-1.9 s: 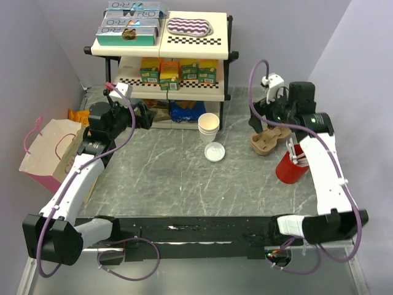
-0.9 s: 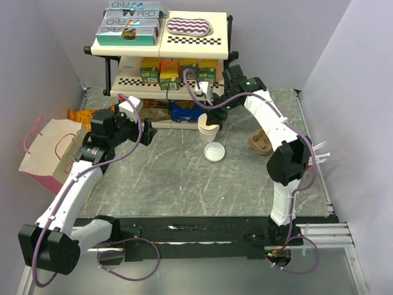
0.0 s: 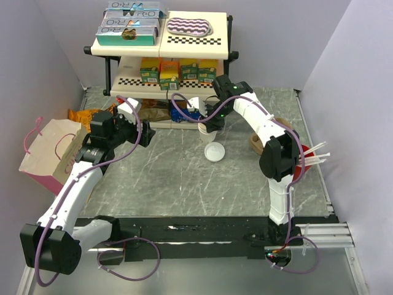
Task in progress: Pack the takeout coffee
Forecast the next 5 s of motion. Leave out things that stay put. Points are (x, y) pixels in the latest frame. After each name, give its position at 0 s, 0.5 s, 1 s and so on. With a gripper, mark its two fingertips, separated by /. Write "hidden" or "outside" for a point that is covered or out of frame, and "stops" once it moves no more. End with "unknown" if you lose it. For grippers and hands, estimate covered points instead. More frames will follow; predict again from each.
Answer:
robot's left gripper: (136, 122)/(155, 131) (136, 122)/(154, 131) (136, 122)/(155, 131) (137, 122)/(155, 131) (137, 122)/(156, 132) (138, 123)/(156, 132) (146, 128)/(163, 131) (158, 129)/(171, 127) (178, 132)/(187, 124) (187, 131)/(195, 122) (187, 134)/(196, 124)
robot's right gripper: (207, 133)/(207, 129) (208, 132)/(208, 130) (209, 135)/(209, 135) (209, 135)/(209, 133) (208, 132)/(208, 130) (207, 130)/(207, 129) (206, 129)/(206, 129) (205, 123)/(205, 123) (202, 125)/(202, 125) stops

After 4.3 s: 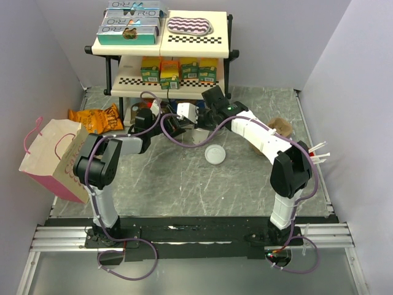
white paper cup: (201, 124) (202, 123) (203, 122) (204, 117) (201, 116) (191, 151) (182, 164) (181, 167) (182, 169) stops
robot's left gripper: (185, 130)/(192, 122) (188, 133)/(196, 124) (186, 134)/(195, 124) (187, 134)/(196, 125) (173, 124)/(186, 123) (145, 124)/(164, 128) (127, 121)/(149, 125) (126, 124)/(147, 128) (129, 124)/(150, 129) (138, 125)/(157, 131) (145, 122)/(163, 128)
robot's right gripper: (200, 125)/(200, 125) (202, 124)/(202, 124) (201, 120)/(201, 120) (202, 113)/(202, 113) (200, 121)/(200, 121) (191, 159)/(191, 159) (185, 170)/(185, 170) (183, 173)/(183, 171) (191, 181)/(188, 171) (213, 150)/(215, 142) (221, 143)/(223, 141)

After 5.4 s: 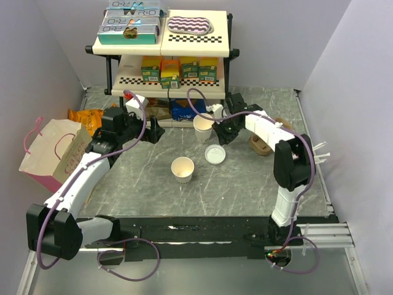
robot's right gripper: (220, 144)/(223, 142) (221, 149)/(222, 147) (222, 149)/(224, 147) (223, 149)/(223, 149) (224, 148)/(224, 148) (221, 142)/(230, 136) (217, 154)/(230, 145) (221, 151)/(225, 148) (222, 148)/(223, 148) stops

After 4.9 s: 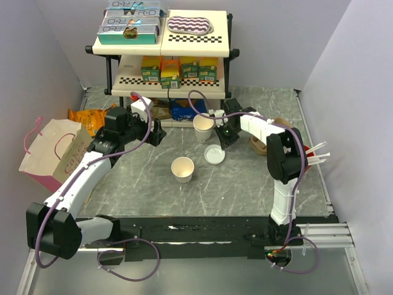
white plastic lid: (214, 154) (215, 160) (215, 163) (215, 163) (214, 163) (214, 163) (214, 162) (214, 161) (214, 154) (206, 138) (195, 141)
white plastic lid: (214, 155) (220, 153) (224, 152) (224, 152) (224, 152) (224, 152) hidden hidden hidden (227, 151) (227, 151)
robot's left gripper: (148, 124)/(166, 133) (149, 124)/(166, 133) (158, 127)/(173, 137) (156, 129)/(171, 141) (151, 131)/(167, 143) (150, 130)/(166, 142) (150, 130)/(166, 142) (149, 130)/(166, 141) (149, 130)/(165, 141) (151, 133)/(166, 146) (160, 141)/(172, 160)
robot's right gripper: (223, 149)/(223, 149) (225, 146)/(225, 146) (224, 141)/(225, 141) (223, 178)/(219, 169) (222, 178)/(217, 172) (220, 173)/(217, 168) (220, 171)/(217, 167) (220, 170)/(218, 168) (219, 166)/(219, 166) (211, 142)/(211, 142) (196, 142)/(196, 142)

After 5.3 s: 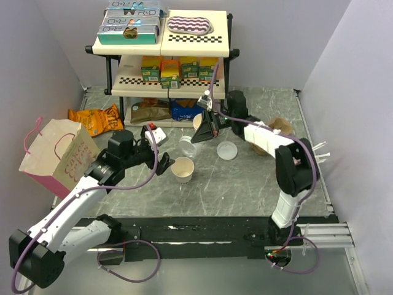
white plastic lid: (188, 146) (183, 154) (186, 163) (186, 166) (185, 166) (182, 168) (161, 182) hidden hidden hidden hidden
robot's left gripper: (162, 142)/(174, 161) (163, 144)/(177, 160) (164, 144)/(179, 158) (168, 146)/(181, 160) (171, 148)/(183, 162) (174, 150)/(185, 164) (175, 151)/(186, 164) (163, 148)/(176, 164) (148, 189)/(151, 202) (145, 196)/(146, 204) (146, 197)/(147, 201)
robot's right gripper: (191, 141)/(191, 141) (184, 146)/(184, 146) (187, 157)/(187, 157) (186, 158)/(186, 158) (186, 158)/(187, 159) (186, 157)/(188, 158) (188, 157)/(190, 158) (195, 151)/(200, 149) (206, 121)/(220, 108) (205, 133)/(215, 121) (205, 135)/(215, 122)

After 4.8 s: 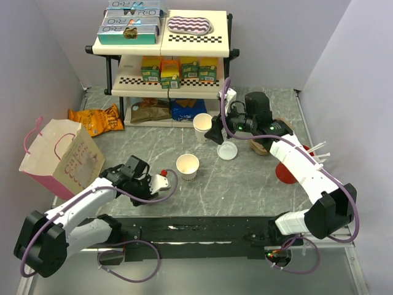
white plastic lid: hidden hidden hidden (147, 194) (165, 177) (189, 155) (192, 159) stops
robot's left gripper: (145, 197)/(146, 203) (147, 198)/(148, 201) (146, 199)/(147, 200) (146, 199)/(146, 199) (170, 162)/(170, 162) (187, 156)/(187, 156) (187, 161)/(187, 161) (185, 157)/(185, 157) (184, 158)/(184, 158) (182, 159)/(182, 158) (181, 162)/(182, 161)
robot's right gripper: (205, 135)/(215, 122) (205, 135)/(215, 122) (205, 135)/(216, 122) (205, 135)/(216, 122) (203, 143)/(212, 131) (203, 149)/(210, 140) (201, 152)/(208, 146) (199, 155)/(206, 149) (196, 157)/(204, 151) (191, 157)/(200, 151) (189, 155)/(198, 149)

